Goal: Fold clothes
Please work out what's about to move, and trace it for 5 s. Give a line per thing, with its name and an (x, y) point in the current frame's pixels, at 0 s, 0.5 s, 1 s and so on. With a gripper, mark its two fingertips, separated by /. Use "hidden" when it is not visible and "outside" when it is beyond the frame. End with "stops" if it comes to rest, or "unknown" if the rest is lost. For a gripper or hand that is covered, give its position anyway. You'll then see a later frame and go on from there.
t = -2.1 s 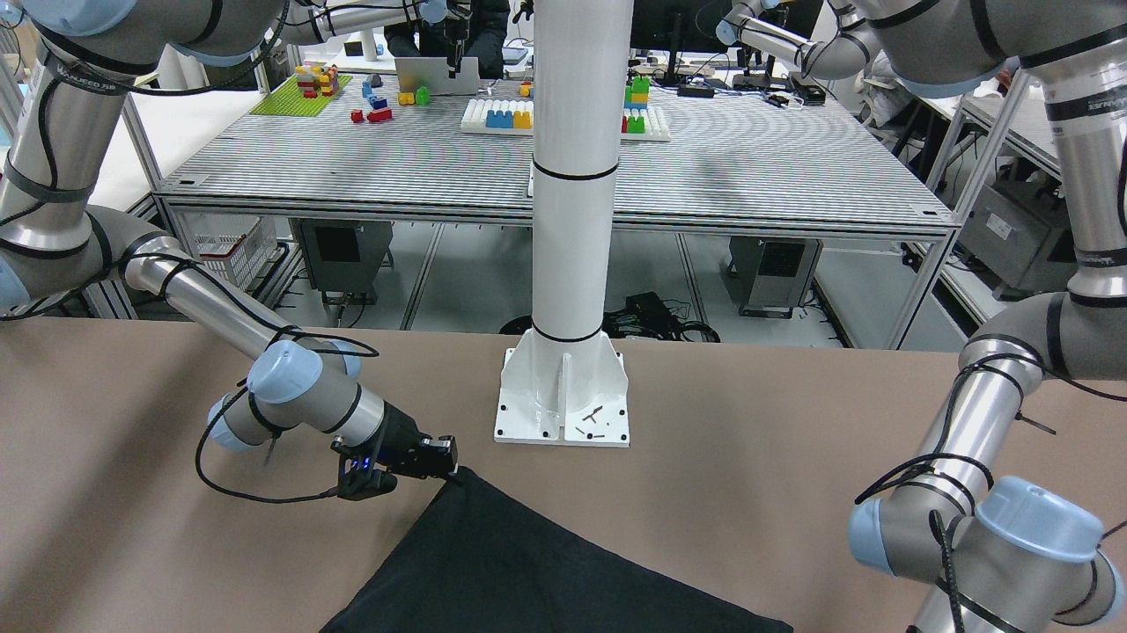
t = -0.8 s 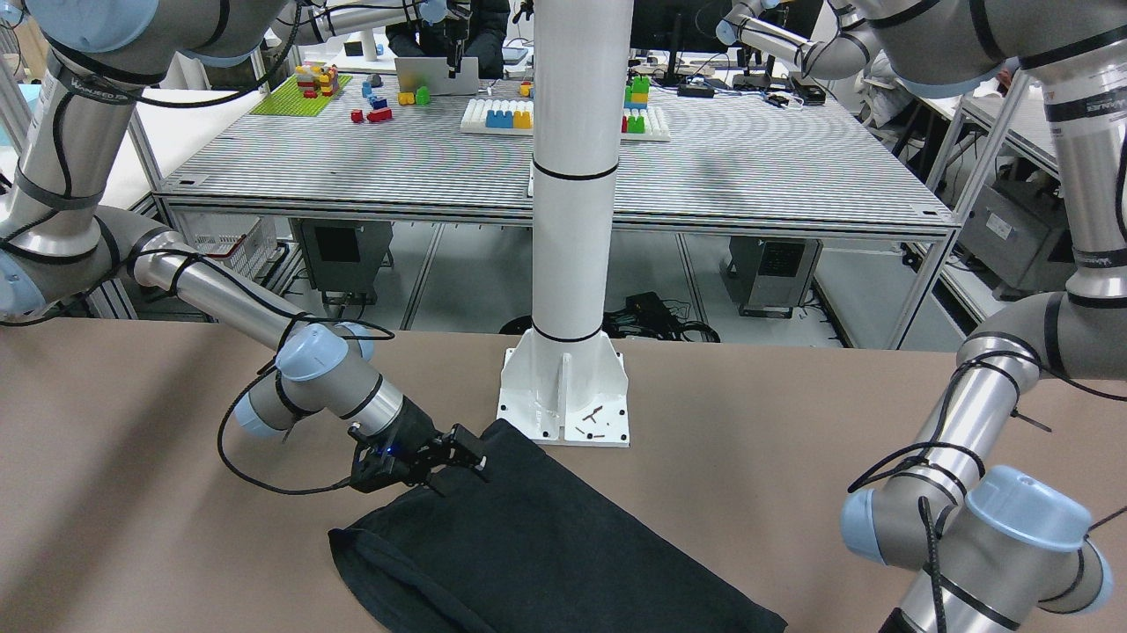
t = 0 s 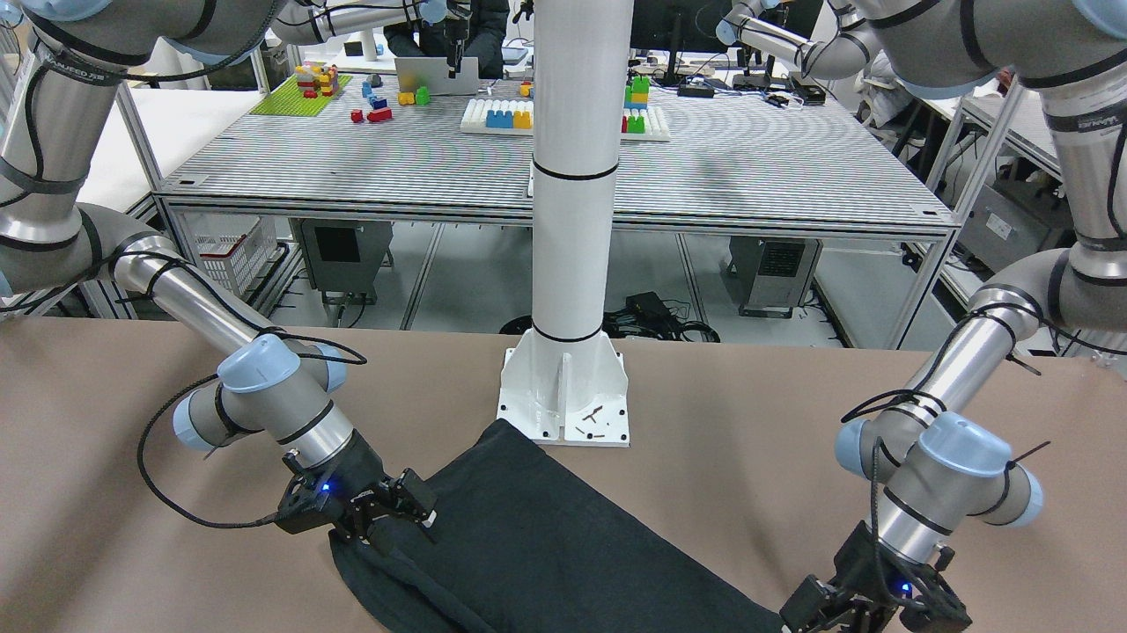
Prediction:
black garment: (528, 559) (528, 559) (528, 559) (528, 559) (528, 559) (528, 559) (531, 561) (540, 568) (548, 574) (559, 581) (561, 582)
left gripper: (375, 552)/(435, 536) (374, 556)/(430, 541) (372, 560)/(426, 546) (372, 563)/(423, 549) (372, 563)/(423, 549) (372, 563)/(423, 549) (372, 563)/(423, 549) (372, 563)/(424, 549) (372, 563)/(424, 550) (374, 570)/(428, 556) (374, 586)/(435, 568)
right gripper: (784, 629)/(824, 631) (772, 624)/(816, 631) (761, 619)/(808, 630) (748, 614)/(794, 628) (740, 611)/(775, 624) (741, 610)/(760, 619) (741, 608)/(748, 615) outside outside outside outside

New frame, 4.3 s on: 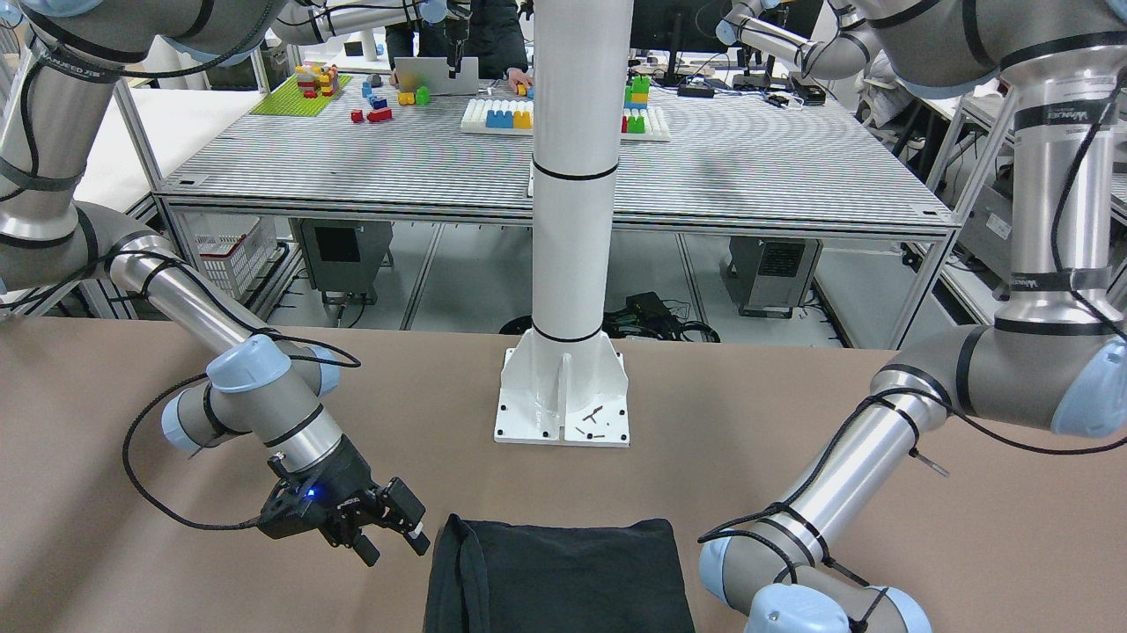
left gripper: (373, 563)/(424, 550) (374, 579)/(432, 563) (375, 595)/(439, 575) outside outside outside outside outside outside outside outside

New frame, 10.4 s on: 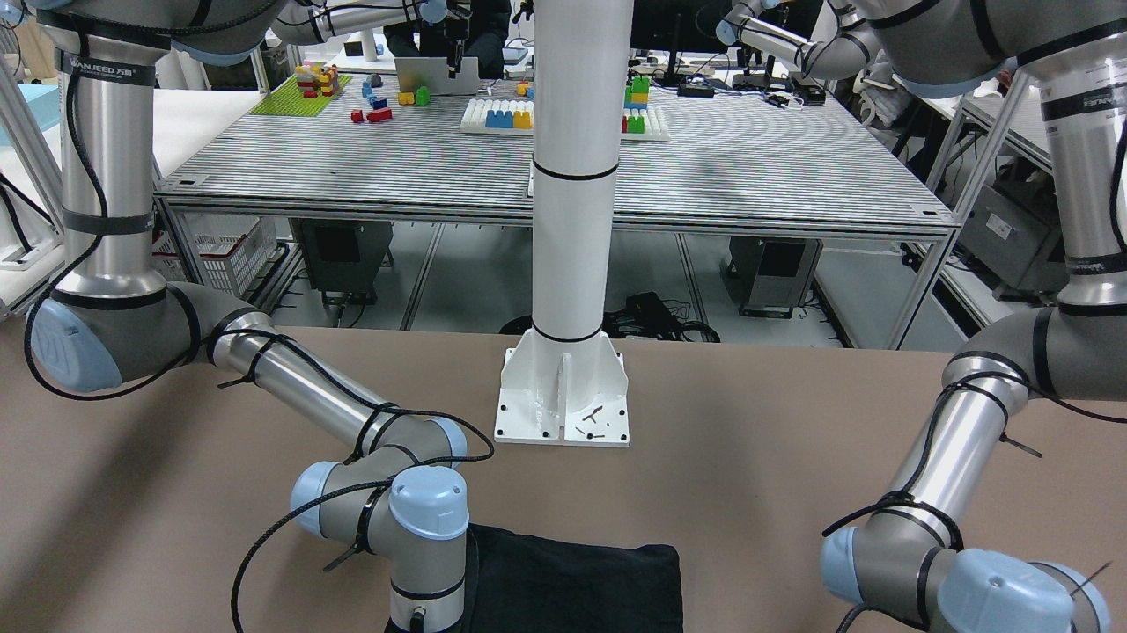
black garment: (546, 587) (546, 587) (543, 587) (534, 586) (532, 586) (531, 586) (530, 586) (529, 586) (523, 586) stops

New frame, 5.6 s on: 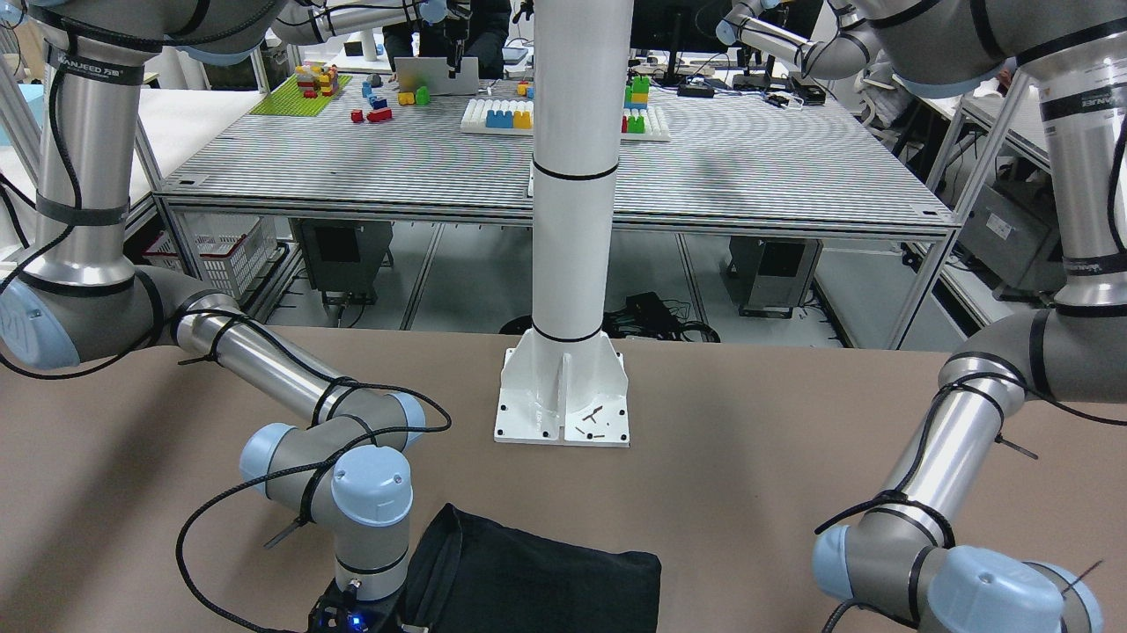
left gripper: outside outside outside outside (326, 605)/(398, 619) (353, 601)/(423, 613) (381, 596)/(449, 607) (381, 583)/(448, 593) (361, 564)/(428, 572) (352, 559)/(420, 565) (374, 597)/(445, 599)

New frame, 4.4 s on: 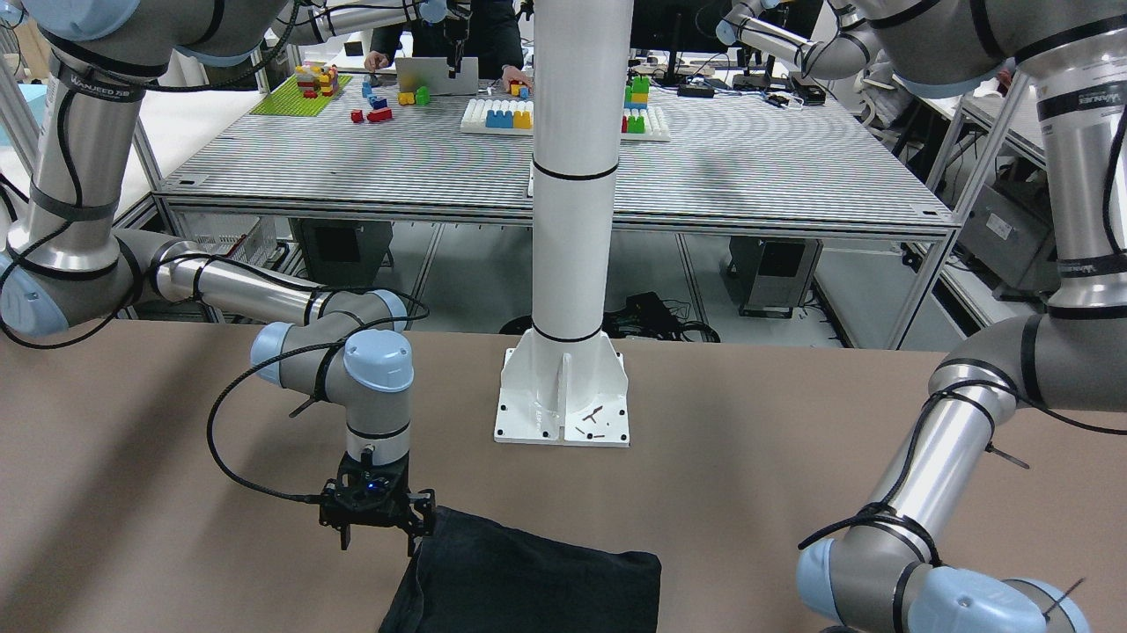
left gripper: (345, 549)/(412, 556) (379, 598)/(450, 599) (353, 595)/(424, 596) (327, 592)/(399, 592) (319, 585)/(388, 584) (387, 563)/(440, 560) (438, 546)/(480, 544) (448, 543)/(489, 547) (460, 542)/(497, 549) (485, 553)/(504, 555) (497, 550)/(506, 547)

